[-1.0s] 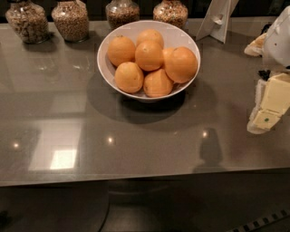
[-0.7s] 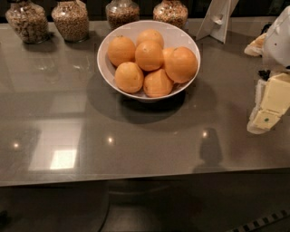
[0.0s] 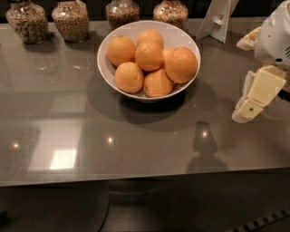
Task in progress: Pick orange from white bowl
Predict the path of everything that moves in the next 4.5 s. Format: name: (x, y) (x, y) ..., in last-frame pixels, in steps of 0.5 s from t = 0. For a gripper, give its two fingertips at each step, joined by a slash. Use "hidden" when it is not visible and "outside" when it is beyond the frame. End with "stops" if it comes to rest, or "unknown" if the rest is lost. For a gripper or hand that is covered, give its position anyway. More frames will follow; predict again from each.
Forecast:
robot gripper: (236, 119)/(237, 45) (218, 106)/(228, 40) (208, 97)/(224, 39) (197, 92)/(214, 35) (185, 85)/(201, 36) (174, 78)/(188, 39) (170, 78)/(184, 41) (168, 79)/(182, 44) (166, 80)/(179, 48) (167, 80)/(179, 49)

